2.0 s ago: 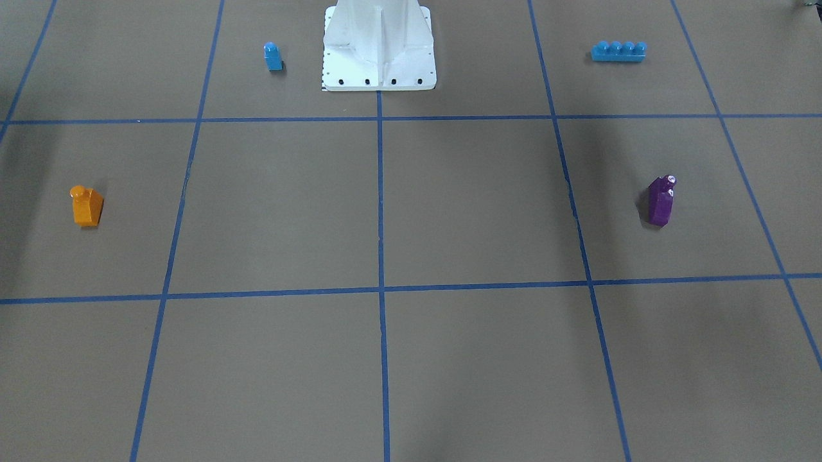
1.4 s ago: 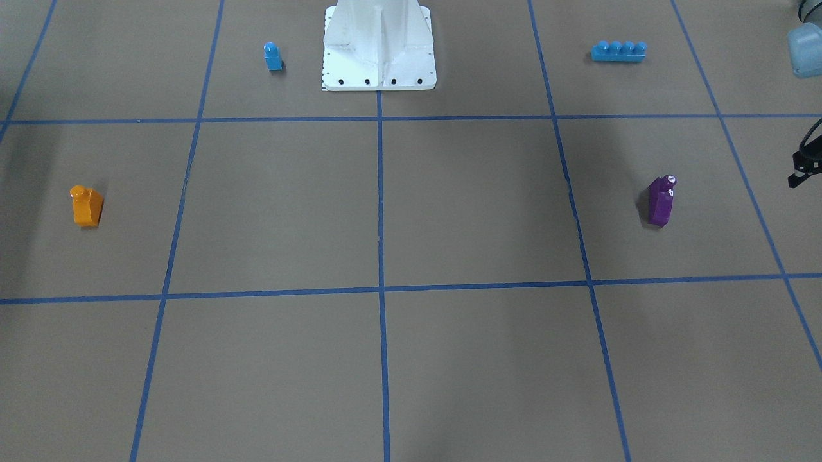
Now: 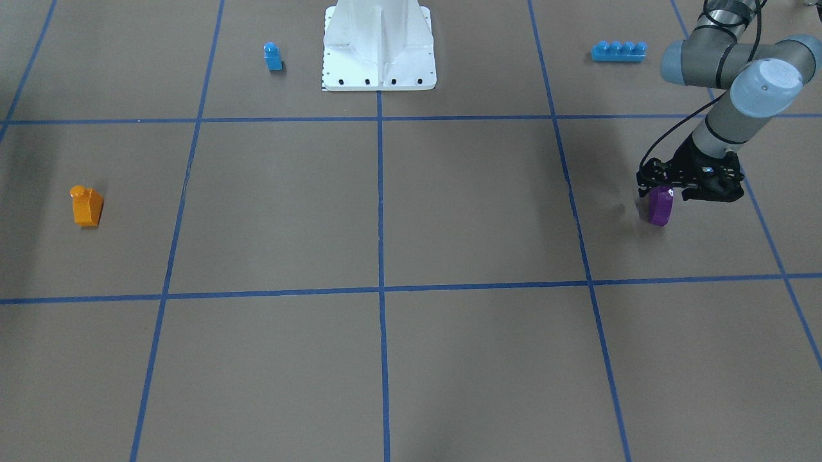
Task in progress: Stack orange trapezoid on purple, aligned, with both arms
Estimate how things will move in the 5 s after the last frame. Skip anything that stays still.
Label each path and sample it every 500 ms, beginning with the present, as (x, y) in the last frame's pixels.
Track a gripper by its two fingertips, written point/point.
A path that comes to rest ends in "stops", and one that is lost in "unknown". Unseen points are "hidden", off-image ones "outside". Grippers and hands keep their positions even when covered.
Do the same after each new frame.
purple trapezoid block: (660, 201) (657, 201) (638, 204) (578, 217) (506, 230) (433, 243) (381, 253) stops
robot's left gripper: (681, 200)/(640, 196) (666, 202)/(645, 200) (650, 200)/(634, 198) (582, 218)/(565, 214) (459, 243)/(442, 238) (398, 247)/(382, 242) (392, 250)/(375, 245) (397, 252)/(369, 243) (406, 262)/(359, 248) (453, 255)/(397, 244) (514, 243)/(454, 230)
robot's right gripper: outside outside outside outside outside outside outside outside outside outside (59, 200)/(11, 205)

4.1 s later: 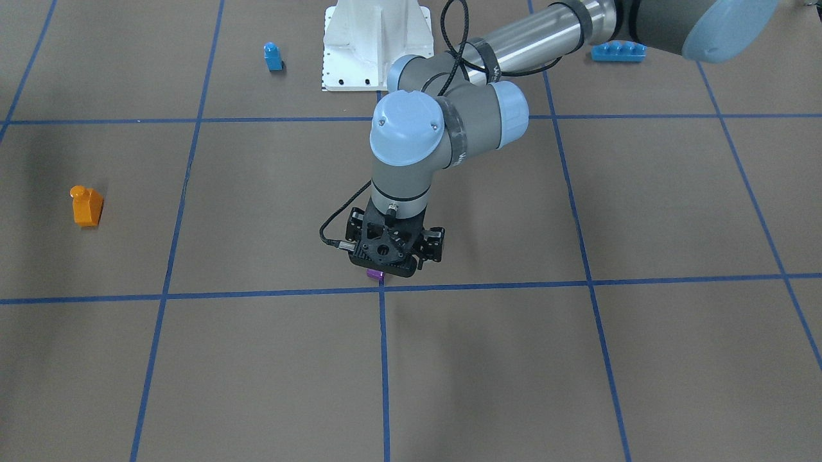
orange trapezoid block: (86, 207) (86, 207) (86, 207) (86, 207) (86, 207) (123, 216) (159, 226) (273, 221) (357, 220) (368, 225) (378, 231)
robot's left gripper: (416, 265)/(367, 252) (470, 250)/(413, 239) (525, 243)/(465, 230) (534, 244)/(474, 231) (534, 244)/(474, 231) (543, 246)/(482, 233) (603, 257)/(543, 242) (694, 263)/(631, 246) (722, 263)/(659, 246) stops
robot's right gripper: outside (17, 208)/outside (74, 198)/(26, 203) (102, 199)/(55, 204) (103, 203)/(71, 206) (112, 208)/(95, 211) (176, 222)/(158, 222) (309, 212)/(291, 209) (373, 221)/(356, 216) (390, 234)/(374, 228) (391, 237)/(375, 231)

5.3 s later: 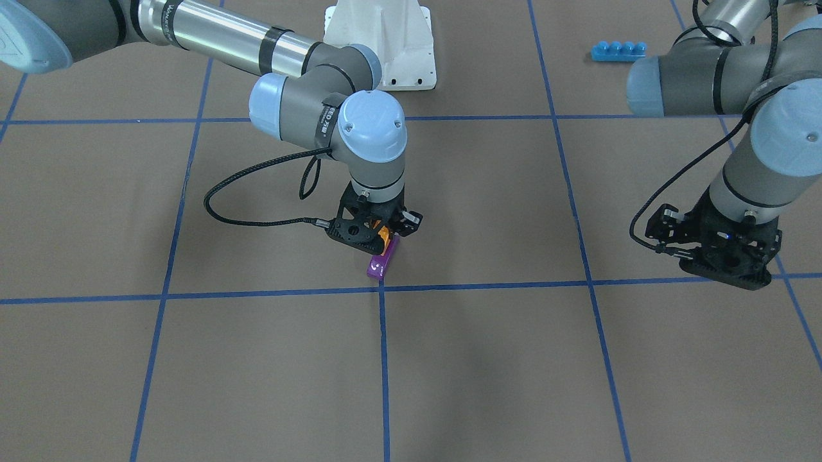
robot's left gripper: (723, 266)/(661, 249) (722, 266)/(660, 249) (722, 266)/(659, 249) (721, 266)/(659, 249) (721, 266)/(659, 249) (723, 268)/(660, 251) (781, 264)/(718, 245) outside outside stops
robot's right gripper: (392, 237)/(376, 231) (395, 236)/(379, 230) (394, 237)/(378, 232) (396, 239)/(380, 233) (399, 240)/(379, 234) (414, 241)/(368, 228) (325, 246)/(274, 237) (126, 257)/(69, 257) outside outside outside

